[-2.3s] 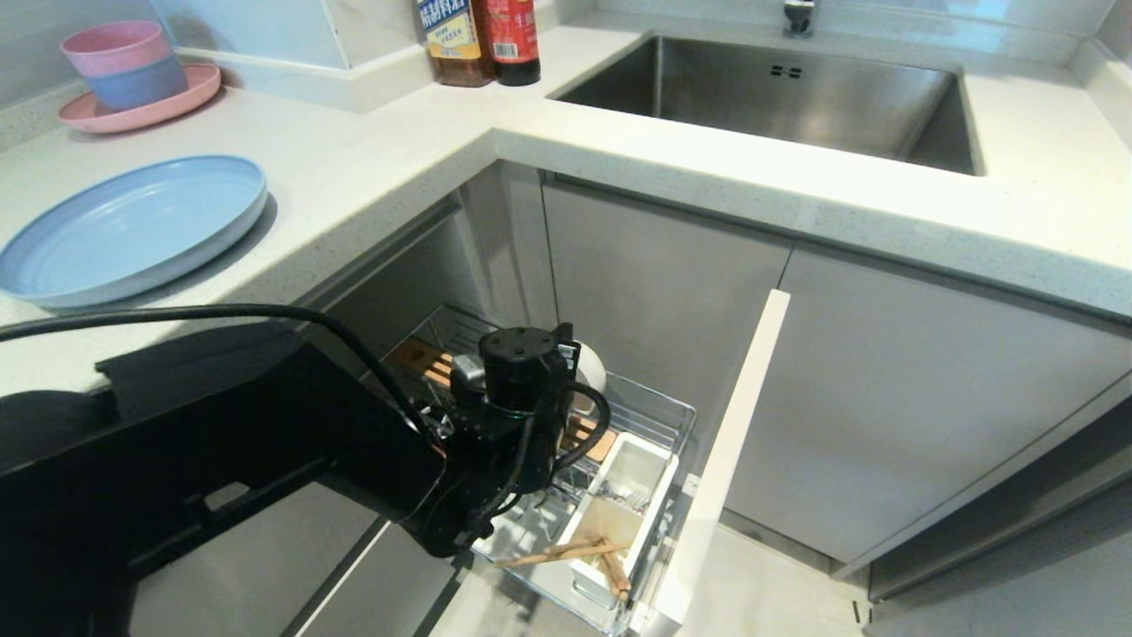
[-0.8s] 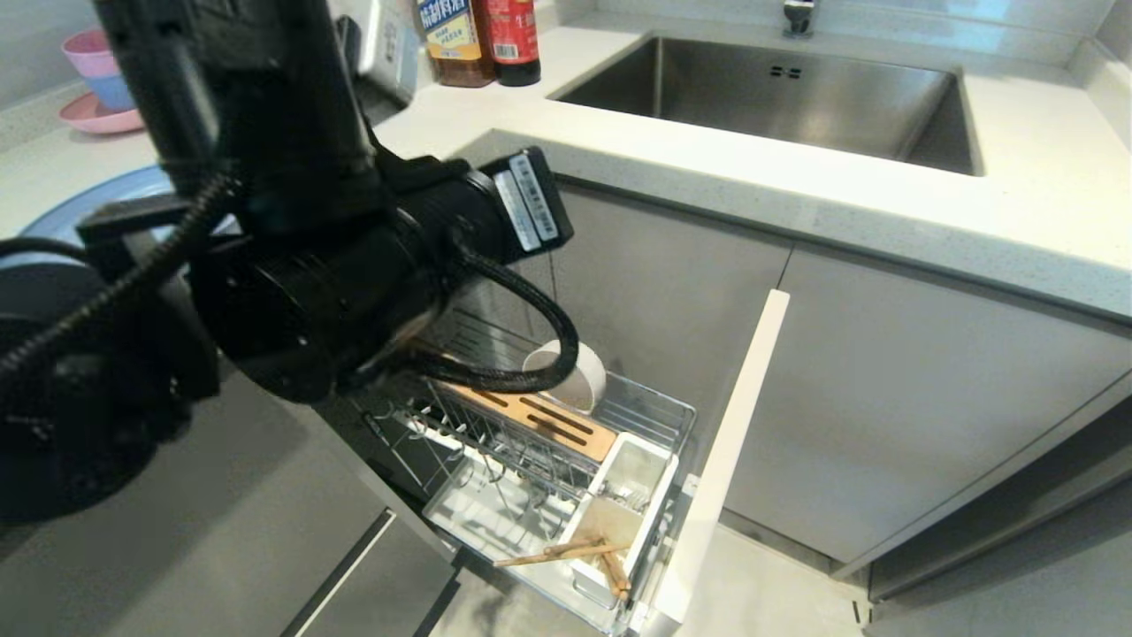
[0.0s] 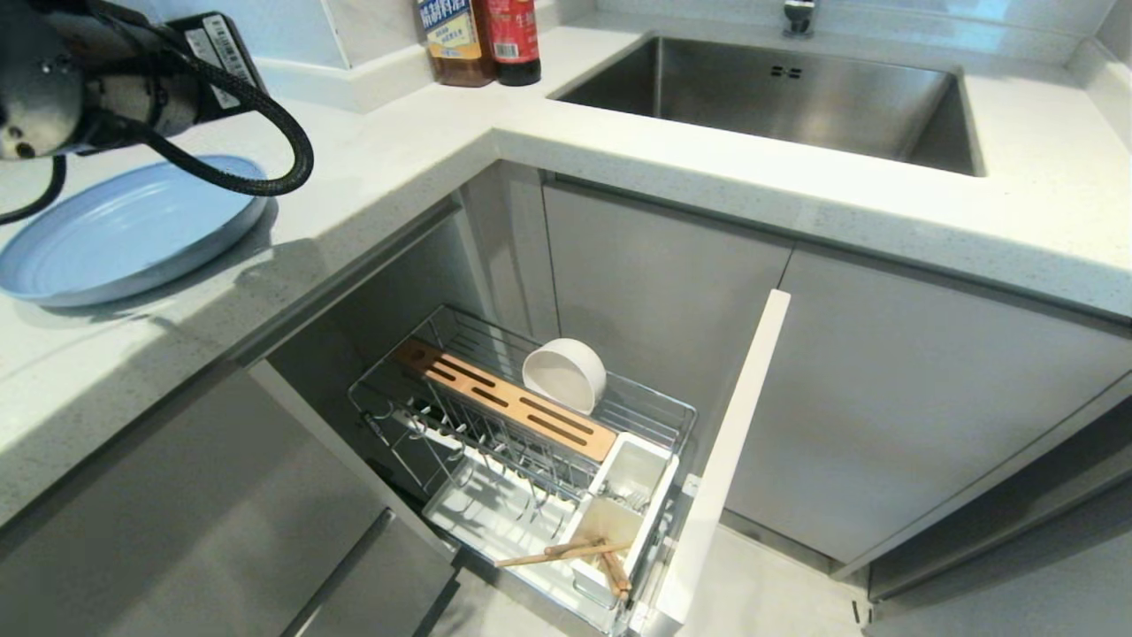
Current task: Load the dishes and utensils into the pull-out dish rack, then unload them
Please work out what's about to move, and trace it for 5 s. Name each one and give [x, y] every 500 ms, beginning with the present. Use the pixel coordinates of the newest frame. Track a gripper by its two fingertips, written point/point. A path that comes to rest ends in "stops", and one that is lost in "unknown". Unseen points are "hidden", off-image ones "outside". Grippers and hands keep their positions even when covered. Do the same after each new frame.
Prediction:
blue plate: [131, 230] [131, 230] [131, 230] [131, 230] [131, 230] [131, 230] [129, 230] [127, 231] [124, 232] [116, 237] [107, 242]
robot's left gripper: [214, 86]/[217, 86] [202, 110]/[205, 110] [214, 150]/[302, 146] [256, 178]/[362, 172] [211, 177]/[336, 171] [197, 175]/[330, 169] [179, 184]/[320, 177] [153, 193]/[299, 189] [158, 198]/[303, 194] [173, 204]/[313, 199] [208, 203]/[279, 201]

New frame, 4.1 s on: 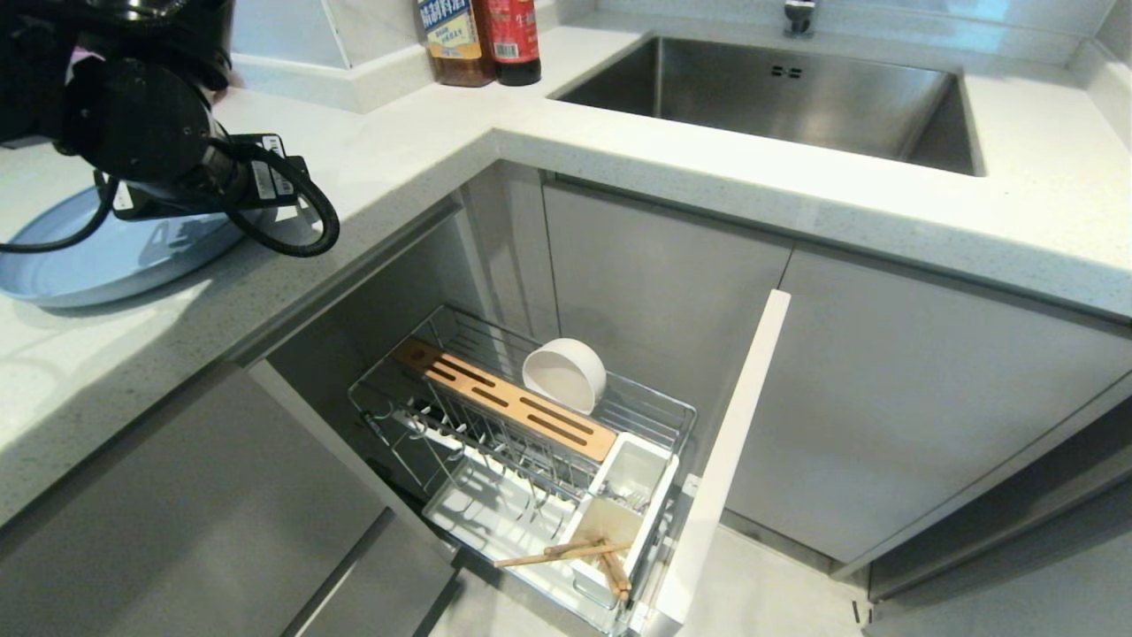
blue plate: [124, 232] [115, 237] [106, 243] [96, 231] [80, 146] [64, 61] [155, 7] [407, 21] [541, 126] [573, 258] [579, 392]
robot's left gripper: [159, 199]/[303, 195] [173, 204]/[313, 200] [215, 203]/[272, 201] [229, 198]/[235, 198] [89, 51]/[96, 49] outside outside outside outside [585, 165]/[588, 160] [563, 294]/[566, 290]

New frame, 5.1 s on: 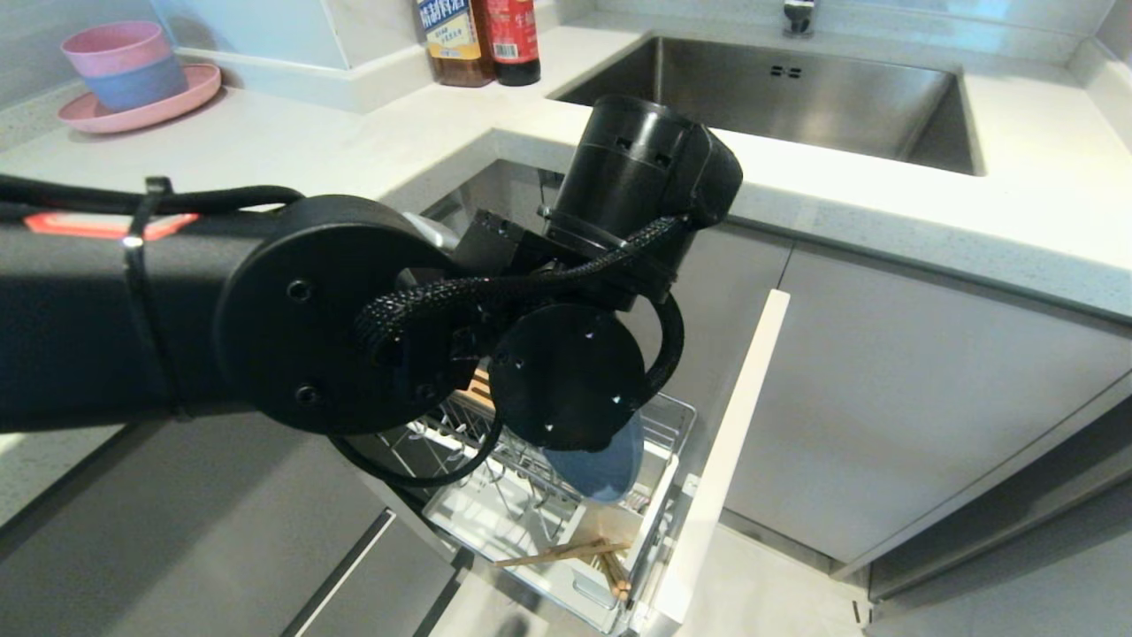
blue plate: [580, 410] [563, 405] [546, 400] [534, 402] [533, 411] [534, 419] [533, 423] [533, 427] [531, 431] [526, 433] [522, 434]
robot's left gripper: [557, 297]/[560, 293] [515, 301]/[517, 297] [499, 292]/[500, 288] [500, 305]/[502, 301] [501, 316]/[503, 312] [503, 329]/[504, 326] [502, 343]/[504, 340] [502, 354]/[503, 351] [504, 363]/[505, 359] [504, 365]/[507, 360] [491, 392]/[517, 339]

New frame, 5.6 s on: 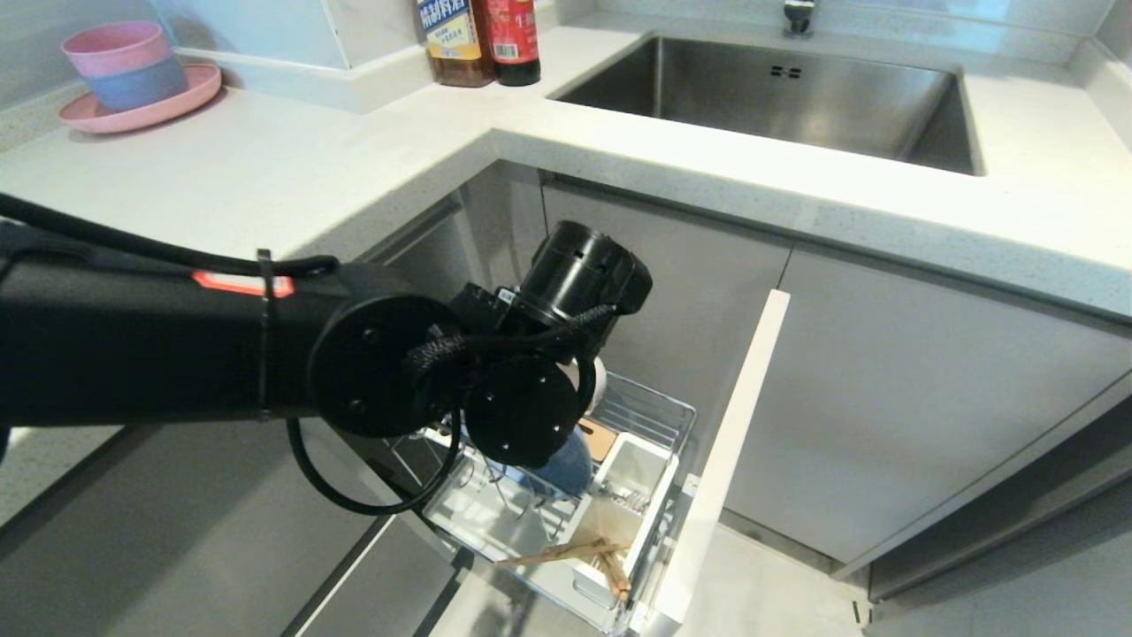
robot's left gripper: [474, 386]/[516, 308] [455, 270]/[456, 269] [282, 100]/[283, 98] outside outside outside outside outside outside outside outside

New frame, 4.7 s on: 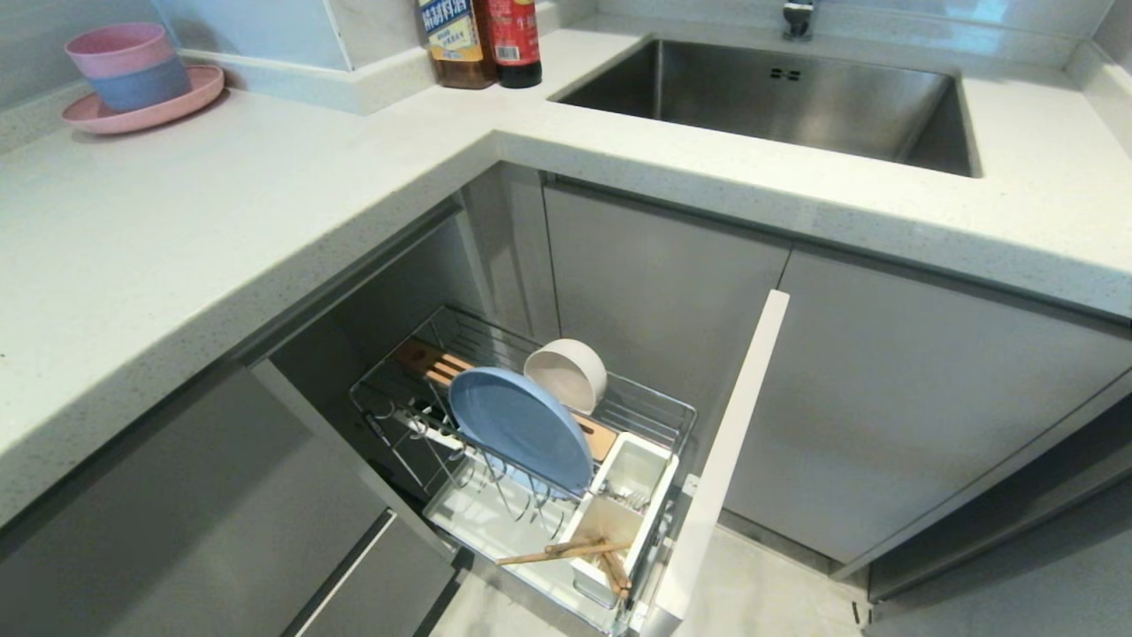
robot's left gripper: outside outside outside outside [411, 133]/[413, 131] [519, 282]/[521, 281] [521, 338]/[557, 306] [495, 387]/[558, 321] [494, 417]/[561, 348] [499, 443]/[565, 378] [509, 438]/[556, 391]

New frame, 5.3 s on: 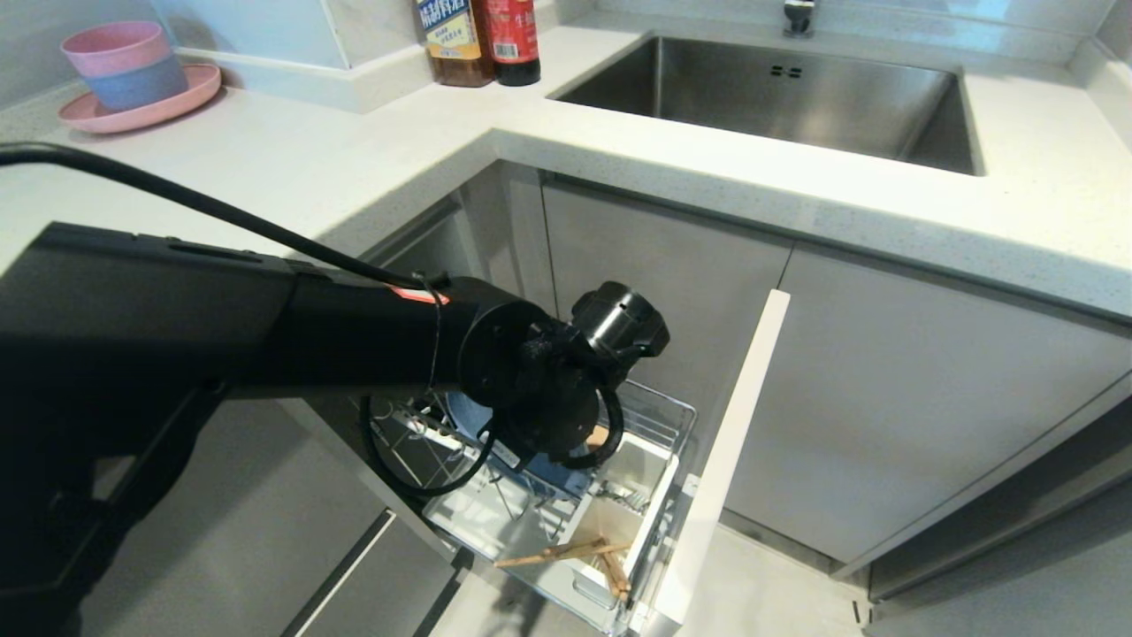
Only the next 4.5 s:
blue plate: [520, 434] [512, 422] [482, 297] [451, 164] [424, 50] hidden hidden hidden hidden hidden
robot's left gripper: [520, 426]/[546, 401] [530, 397]/[540, 387] [526, 371]/[537, 360] [528, 270]/[541, 252] outside outside outside outside outside outside

